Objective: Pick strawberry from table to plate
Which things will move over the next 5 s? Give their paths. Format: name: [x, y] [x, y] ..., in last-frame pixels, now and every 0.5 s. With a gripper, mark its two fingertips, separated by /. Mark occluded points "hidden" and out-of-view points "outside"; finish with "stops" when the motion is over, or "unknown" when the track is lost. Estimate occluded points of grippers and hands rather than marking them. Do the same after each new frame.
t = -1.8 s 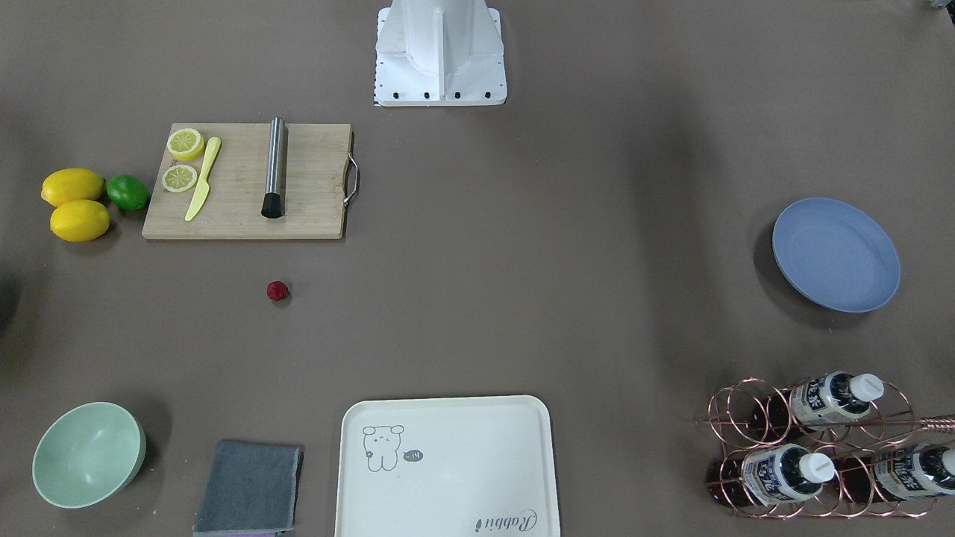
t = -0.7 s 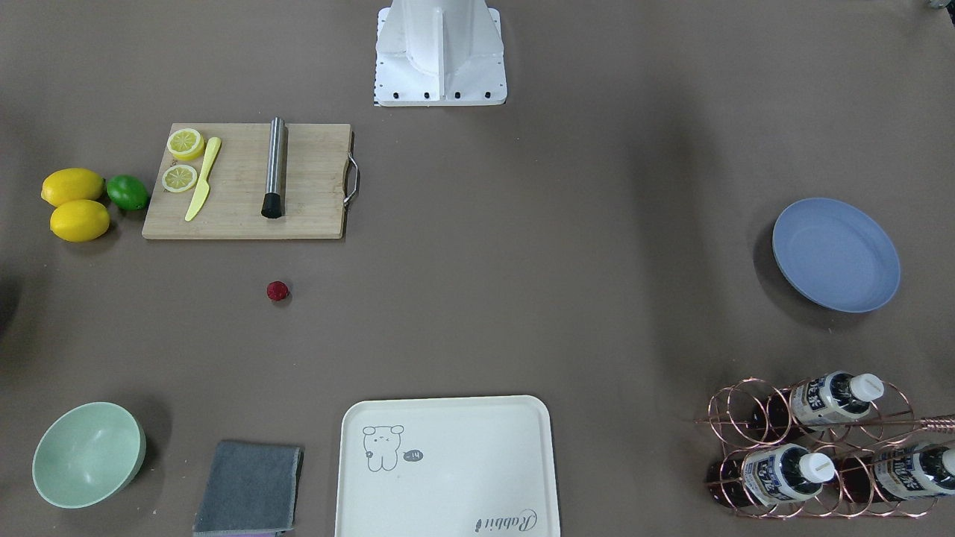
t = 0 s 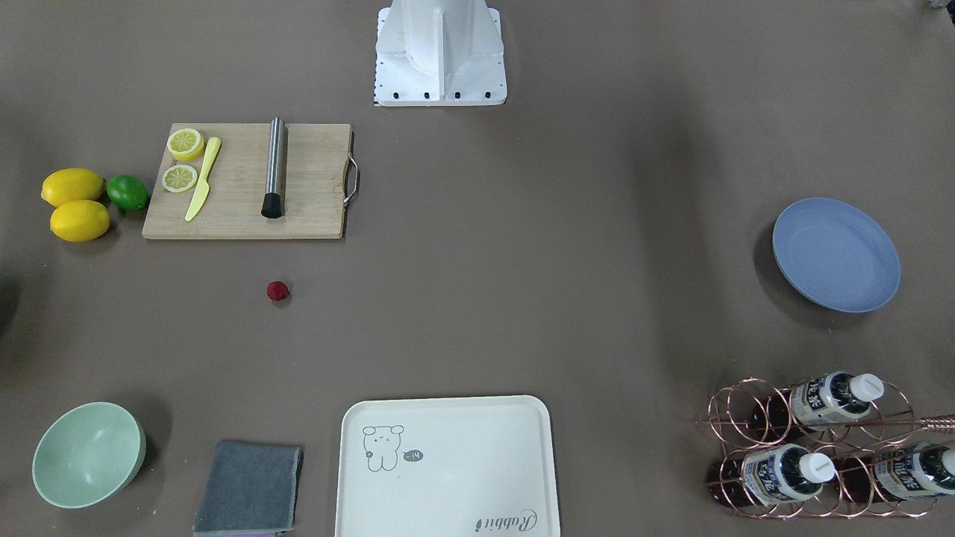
robot's left gripper: outside outside outside outside outside outside/[953, 198] outside/[941, 229] outside/[938, 246] [951, 265]/[904, 253] [920, 269]/[876, 257] [903, 268]/[879, 262]
robot's right gripper: outside outside outside outside outside outside [48, 245]/outside [130, 255]/[71, 256] [160, 257]/[102, 257] [171, 260]/[114, 258] [173, 260]/[115, 258]

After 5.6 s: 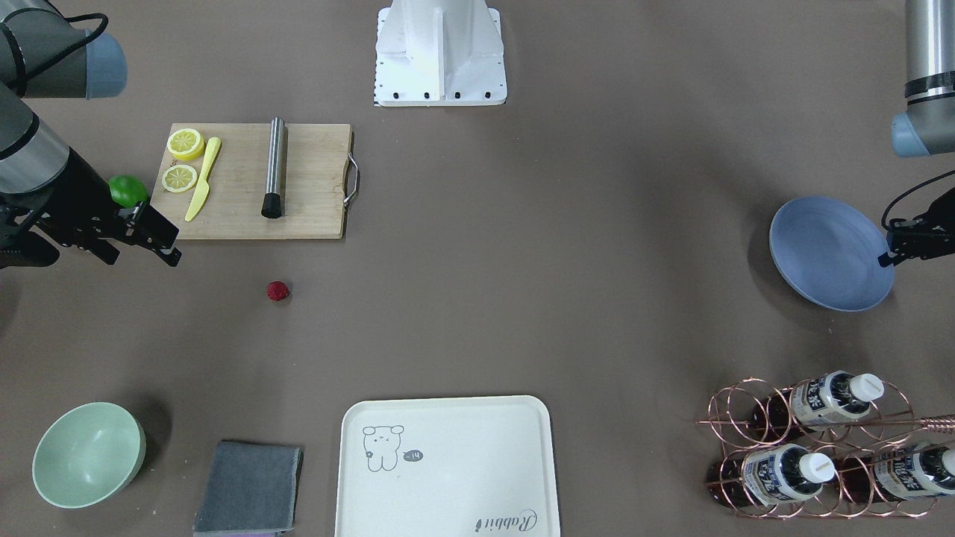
blue plate: [833, 254] [762, 250] [692, 247] [592, 234] [470, 212] [438, 213] stops
red strawberry: [278, 291] [278, 291] [278, 291] [278, 291] [278, 291] [278, 291] [278, 291] [277, 291] [277, 290] [291, 285] [327, 265]
robot's left gripper: [891, 266]/[884, 264] [861, 253]/[859, 252] [813, 250]/[811, 250] [658, 234]/[656, 233] [528, 209]/[526, 209] [495, 202]/[493, 202] [512, 216]/[498, 215] [541, 219]/[497, 218] [559, 232]/[514, 229] [599, 253]/[550, 243] [677, 266]/[624, 252]
robot's right gripper: [175, 261]/[117, 259] [175, 261]/[117, 259] [177, 263]/[119, 261] [218, 270]/[161, 268] [267, 282]/[211, 278] [281, 290]/[227, 284] [293, 286]/[241, 280] [296, 289]/[245, 282] [287, 291]/[267, 288] [299, 290]/[280, 288] [359, 248]/[339, 245]

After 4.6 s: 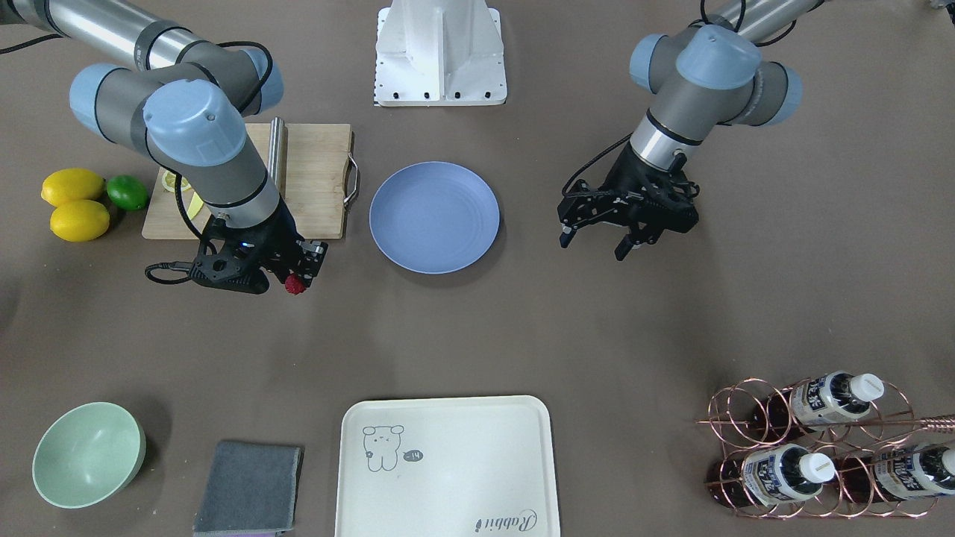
red strawberry: [295, 283] [339, 258] [383, 233] [427, 208] [433, 209] stops
robot's left gripper: [615, 258]/[564, 246] [703, 268]/[650, 253] [813, 264]/[760, 245] [844, 254]/[793, 237] [849, 254]/[797, 237] [863, 254]/[811, 237] [952, 242]/[893, 223] outside outside stops
robot's right gripper: [307, 283]/[288, 280] [384, 232]/[365, 229] [433, 189]/[415, 187] [439, 207]/[422, 206] [451, 214]/[424, 213] [445, 203]/[392, 199] [235, 218]/[166, 214] outside outside outside outside

